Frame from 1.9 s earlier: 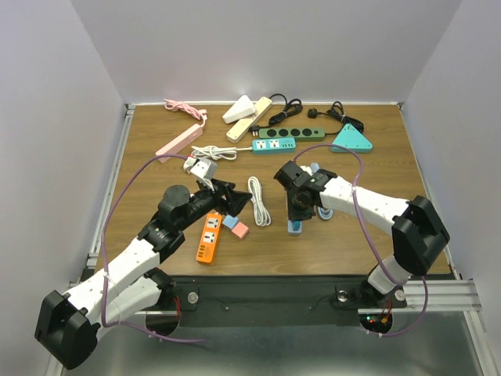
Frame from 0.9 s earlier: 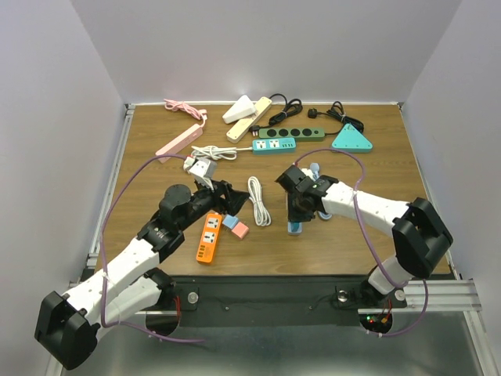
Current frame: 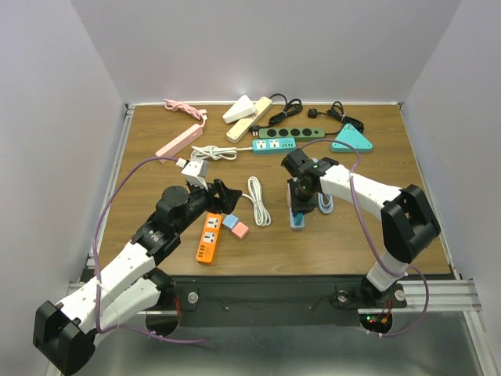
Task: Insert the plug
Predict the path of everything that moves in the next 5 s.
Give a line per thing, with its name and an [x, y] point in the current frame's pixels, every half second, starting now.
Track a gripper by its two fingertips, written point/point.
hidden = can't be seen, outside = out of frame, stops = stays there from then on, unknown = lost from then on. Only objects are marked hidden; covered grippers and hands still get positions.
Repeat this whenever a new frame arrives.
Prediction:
small pink plug adapter: [240, 230] [240, 230] [240, 230] [240, 230] [240, 230] [240, 230] [240, 230] [241, 231] [242, 233] [247, 241] [247, 241]
robot's left gripper: [222, 186]/[241, 191] [221, 186]/[240, 191] [220, 185]/[239, 190] [219, 186]/[238, 190] [216, 201]/[234, 203] [221, 216]/[239, 220] [226, 213]/[244, 216] [224, 217]/[241, 219] [225, 219]/[238, 220] [229, 227]/[242, 228] [238, 219]/[251, 222]
robot's right gripper: [295, 213]/[300, 213] [295, 214]/[299, 214] [293, 213]/[299, 213] [286, 206]/[306, 206] [287, 189]/[314, 189] [284, 183]/[311, 181] [288, 185]/[315, 183] [289, 187]/[316, 185] [288, 186]/[315, 184] [287, 188]/[314, 185] [280, 188]/[305, 184]

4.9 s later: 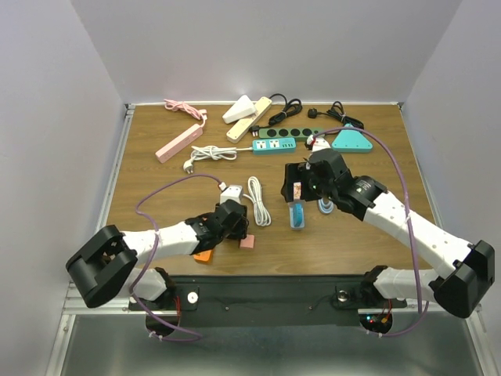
light blue plug adapter: hidden [264, 210] [263, 209] [263, 208] [280, 192] [294, 183] [296, 181] [297, 181] [301, 182] stops
orange power strip: [207, 237] [207, 237] [207, 237] [207, 237] [207, 237] [207, 237] [207, 237] [215, 230] [227, 209] [233, 199] [233, 199]
bundled white cord: [259, 201] [259, 201] [259, 201] [259, 201] [259, 201] [259, 201] [260, 201] [267, 190] [277, 173] [283, 165] [283, 165]
robot's left gripper: [234, 225]/[246, 227] [257, 206]/[267, 213] [260, 208]/[270, 216] [260, 208]/[270, 216] [230, 208]/[254, 213] [239, 212]/[264, 214] [256, 216]/[268, 217] [269, 205]/[269, 205] [284, 181]/[285, 180] [275, 176]/[296, 172] [225, 182]/[248, 176]
robot's right gripper: [282, 190]/[308, 186] [266, 192]/[287, 186] [257, 206]/[271, 201] [261, 212]/[265, 210] [280, 188]/[285, 187] [290, 180]/[296, 179] [295, 179]/[300, 178] [296, 179]/[301, 177] [299, 179]/[305, 178] [301, 182]/[308, 181] [302, 182]/[308, 181]

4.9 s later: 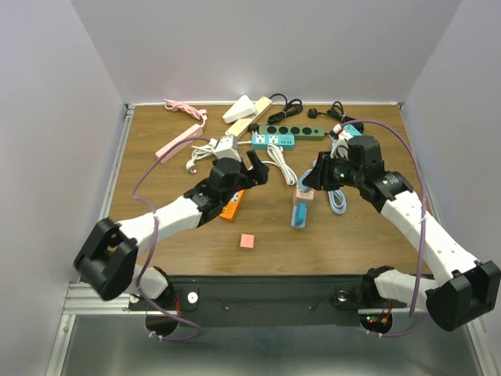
light blue plug adapter: [304, 183] [304, 183] [304, 184] [302, 185] [286, 181] [266, 187] [261, 185] [260, 184] hidden hidden hidden
orange power strip: [233, 199] [233, 199] [237, 200] [254, 204] stops
robot's left gripper: [244, 172]/[267, 168] [203, 193]/[226, 185] [216, 202]/[238, 195] [250, 214]/[272, 211] [223, 190]/[243, 184] [204, 189]/[224, 183] [205, 193]/[225, 188] stops
robot's right gripper: [302, 181]/[308, 181] [302, 182]/[308, 181] [302, 182]/[308, 182] [302, 184]/[309, 183] [279, 180]/[286, 179] [262, 186]/[269, 184] [258, 181]/[265, 179] [256, 180]/[263, 178] [255, 182]/[262, 181] [253, 185]/[261, 183] [253, 192]/[260, 190]

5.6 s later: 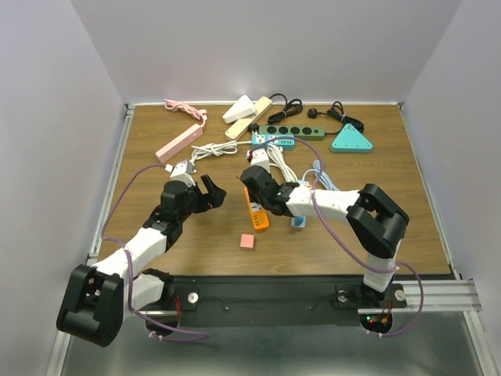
small pink plug adapter: [247, 241] [247, 241] [247, 241] hidden hidden hidden hidden [260, 190] [262, 180] [264, 175] [267, 172]
robot's left gripper: [204, 196]/[224, 192] [203, 197]/[223, 194] [215, 213]/[236, 213] [228, 231]/[250, 234] [237, 235]/[260, 239] [245, 234]/[258, 237] [249, 222]/[262, 223] [258, 179]/[266, 175] [258, 174]/[261, 166] [261, 172]/[263, 164] [264, 171]/[265, 163]
robot's right gripper: [251, 193]/[258, 191] [249, 192]/[256, 189] [247, 192]/[270, 185] [276, 192]/[301, 189] [283, 195]/[309, 194] [287, 191]/[313, 190] [289, 188]/[315, 187] [278, 183]/[299, 180] [263, 183]/[283, 176] [257, 184]/[277, 176] [260, 177]/[271, 173]

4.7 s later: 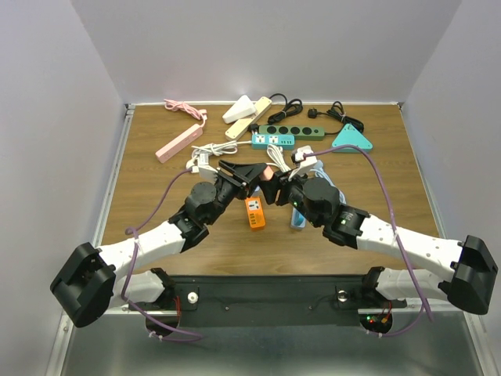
small pink plug adapter: [266, 173] [267, 172] [268, 172] [267, 171] [263, 164] hidden [264, 204] stops
robot's left gripper: [263, 172]/[265, 163] [264, 170]/[264, 162] [264, 172]/[264, 164] [259, 180]/[261, 165] [221, 174]/[235, 165] [219, 178]/[239, 177] stops
robot's right gripper: [259, 180]/[273, 175] [260, 176]/[271, 172] [261, 174]/[269, 170] [265, 174]/[274, 171] [255, 175]/[264, 172] [251, 197]/[258, 195] [254, 210]/[261, 207] [257, 209]/[264, 206] stops

